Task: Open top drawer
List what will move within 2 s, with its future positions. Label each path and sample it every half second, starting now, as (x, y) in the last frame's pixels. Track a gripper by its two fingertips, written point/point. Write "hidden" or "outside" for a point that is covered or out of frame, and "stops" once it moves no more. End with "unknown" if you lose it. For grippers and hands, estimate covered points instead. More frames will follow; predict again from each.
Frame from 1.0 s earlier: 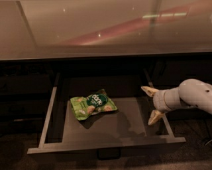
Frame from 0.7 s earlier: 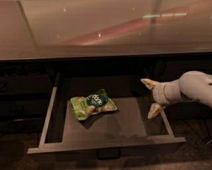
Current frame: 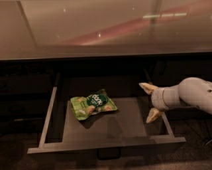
dark gray drawer: (105, 117) (105, 118) (106, 121) (107, 129) (107, 129)
green chip bag: (93, 105) (93, 106) (93, 108) (93, 120) (93, 120)
robot gripper: (139, 84)/(147, 123) (141, 94)/(148, 132) (146, 104)/(151, 139) (148, 107)/(154, 148) (148, 103)/(154, 144)

